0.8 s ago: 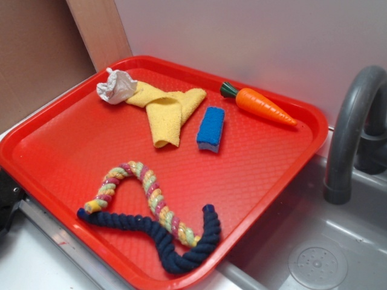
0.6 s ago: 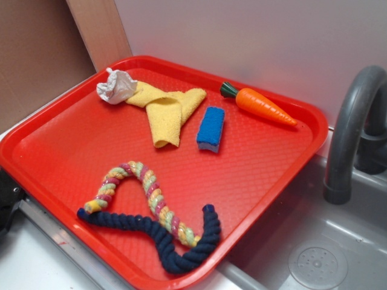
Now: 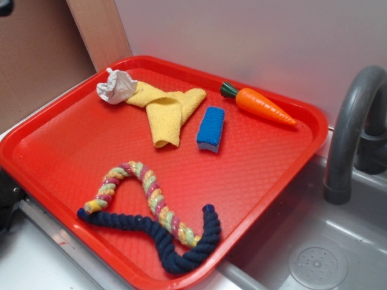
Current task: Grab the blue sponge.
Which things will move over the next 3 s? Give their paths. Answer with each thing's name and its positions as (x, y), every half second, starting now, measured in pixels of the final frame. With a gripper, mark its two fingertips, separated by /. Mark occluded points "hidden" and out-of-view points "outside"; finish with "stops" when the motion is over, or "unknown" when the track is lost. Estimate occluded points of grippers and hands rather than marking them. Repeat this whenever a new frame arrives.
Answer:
blue sponge: (210, 129) (210, 129) (210, 129) (210, 129) (207, 123) (203, 115) (200, 111)
robot's right gripper: outside (60, 30)/(100, 14) (142, 74)/(182, 65) (173, 112)/(214, 106) (200, 138)/(245, 136) (217, 144)/(251, 144) (164, 85)/(196, 83)

